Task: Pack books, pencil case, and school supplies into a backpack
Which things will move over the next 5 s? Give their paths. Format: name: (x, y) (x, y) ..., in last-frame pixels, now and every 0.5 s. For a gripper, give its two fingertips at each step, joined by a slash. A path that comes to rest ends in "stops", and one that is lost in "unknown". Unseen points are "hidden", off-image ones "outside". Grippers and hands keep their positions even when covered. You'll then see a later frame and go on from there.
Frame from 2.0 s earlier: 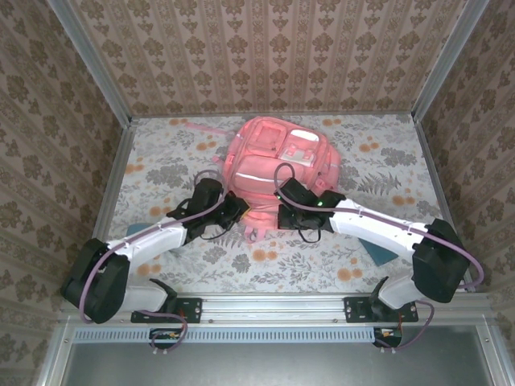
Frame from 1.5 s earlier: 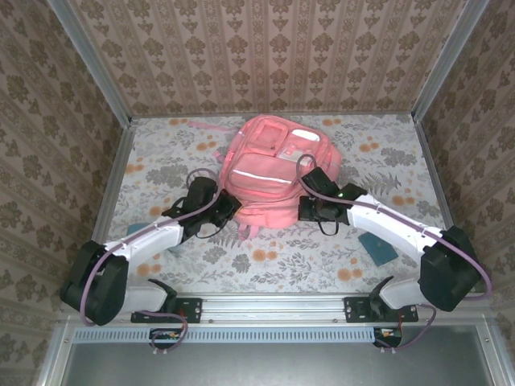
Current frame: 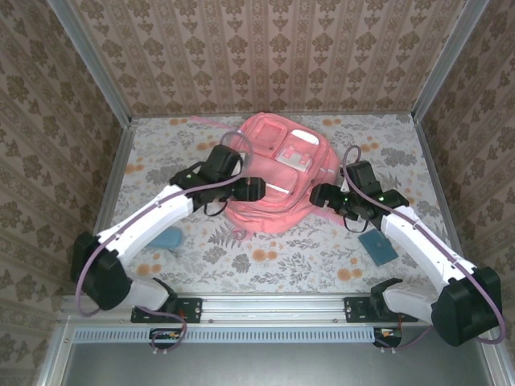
robot's left gripper: (238, 187)/(261, 188) (252, 178)/(272, 193) (260, 176)/(277, 195) (275, 183)/(284, 203) (278, 185)/(284, 206) (280, 191)/(281, 193) (272, 183)/(273, 184) (271, 180)/(271, 181) stops
robot's right gripper: (314, 194)/(337, 203) (295, 200)/(304, 213) (298, 207)/(302, 211) (308, 195)/(320, 206) (323, 187)/(336, 199) (325, 178)/(341, 187) (312, 168)/(326, 175) (300, 163)/(315, 171) (300, 169)/(310, 172) (305, 175)/(310, 176) (308, 178)/(309, 178)

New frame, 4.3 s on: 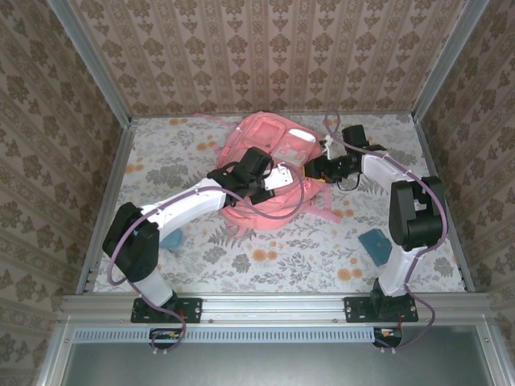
pink backpack: (272, 170) (272, 170) (272, 170) (271, 170) (268, 170) (263, 170) (262, 170) (262, 170) (260, 172) stops
robot's left gripper: (269, 181)/(269, 182) (269, 181)/(269, 181) (269, 181)/(269, 181) (270, 180)/(270, 181) (260, 180)/(260, 180) (255, 179)/(255, 179) (255, 180)/(255, 180) (255, 179)/(256, 179) (256, 178)/(257, 178) (248, 182)/(249, 183) (248, 182)/(248, 183)
robot's right gripper: (302, 173)/(309, 175) (307, 177)/(309, 178) (314, 173)/(314, 173) (307, 178)/(309, 178) (307, 179)/(317, 177) (297, 181)/(305, 178) (299, 179)/(301, 177) (304, 171)/(305, 171) (300, 178)/(306, 177) (293, 177)/(299, 174) (288, 181)/(298, 175)

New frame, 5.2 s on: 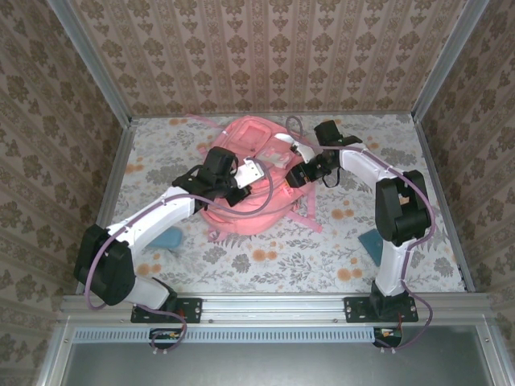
pink backpack: (256, 174) (257, 174) (258, 174) (261, 173) (266, 171) (275, 169) (283, 168) (284, 167) (285, 166) (288, 164) (289, 164)
robot's left gripper: (248, 182)/(248, 183) (248, 183)/(248, 183) (248, 182)/(248, 182) (253, 182)/(253, 182) (257, 176)/(258, 176) (253, 165)/(268, 178) (260, 167)/(271, 184) (267, 173)/(274, 187) (273, 179)/(273, 179) (273, 178)/(273, 178) (274, 172)/(274, 172)
robot's right gripper: (287, 181)/(297, 174) (290, 181)/(291, 181) (292, 177)/(293, 177) (288, 185)/(288, 185) (279, 190)/(279, 190) (303, 180)/(303, 180) (319, 176)/(320, 176) (320, 176)/(320, 176) (312, 184)/(313, 184) (289, 193)/(290, 193) (300, 180)/(313, 186)

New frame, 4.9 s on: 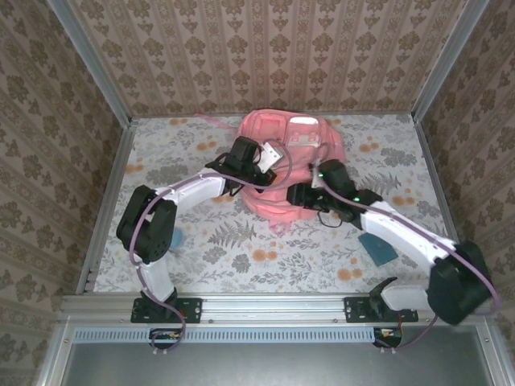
light blue pencil case: (155, 236) (155, 236) (155, 236) (155, 236) (155, 236) (155, 236) (155, 236) (155, 236) (155, 236) (156, 236) (194, 230)
robot's left gripper: (275, 173)/(275, 173) (274, 173)/(274, 173) (274, 173)/(274, 173) (264, 169)/(276, 173) (281, 189)/(289, 189) (286, 187)/(289, 187) (277, 194)/(277, 194) (243, 188)/(243, 188) (198, 188)/(222, 184) (150, 236)/(173, 220) (194, 227)/(216, 214)
robot's right gripper: (289, 190)/(301, 192) (304, 174)/(314, 184) (301, 171)/(306, 177) (296, 167)/(297, 168) (296, 166)/(296, 168) (295, 167)/(296, 169) (304, 174)/(305, 175) (313, 177)/(314, 179) (309, 178)/(311, 179) (306, 178)/(308, 179) (305, 178)/(306, 179)

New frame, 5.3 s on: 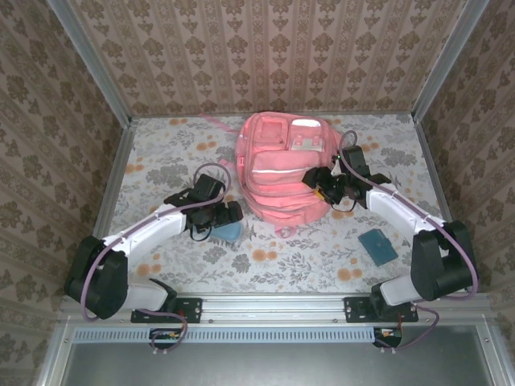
light blue pencil case: (216, 227) (214, 225) (213, 224) (212, 221) (233, 211) (288, 193) (342, 175) (353, 175) (352, 178) (347, 185) (320, 188)
robot's left gripper: (212, 222)/(236, 214) (177, 208)/(202, 195) (153, 216)/(173, 196) (155, 216)/(174, 195) (162, 214)/(182, 195) (210, 195)/(236, 192) (271, 174)/(289, 191) (282, 178)/(289, 192) (285, 175)/(289, 190) (288, 173)/(289, 174) (287, 152)/(288, 153)
robot's right gripper: (303, 179)/(315, 188) (253, 205)/(279, 194) (216, 239)/(232, 216) (219, 242)/(229, 221) (229, 230)/(236, 221) (293, 190)/(302, 190) (339, 185)/(347, 187) (342, 188)/(349, 191) (342, 190)/(348, 193) (341, 194)/(347, 197) (315, 200)/(319, 203)

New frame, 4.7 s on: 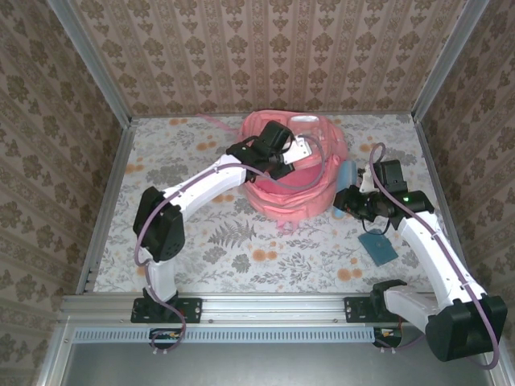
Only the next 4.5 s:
light blue pencil case: (344, 189) (303, 188) (289, 181) (285, 175) (286, 173) hidden hidden hidden hidden hidden
robot's left gripper: (287, 157)/(288, 158) (288, 150)/(288, 150) (285, 145)/(285, 145) (280, 145)/(281, 145) (287, 150)/(287, 151) (291, 141)/(309, 147) (252, 183)/(261, 177) (262, 181)/(266, 177) (271, 178)/(271, 178) (275, 174)/(275, 174)
robot's right gripper: (335, 200)/(340, 202) (298, 197)/(302, 200) (274, 177)/(278, 180) (266, 163)/(276, 171) (297, 171)/(306, 180) (319, 193)/(333, 200) (297, 204)/(313, 208) (289, 204)/(303, 207) (280, 201)/(291, 203) (284, 197)/(295, 200)

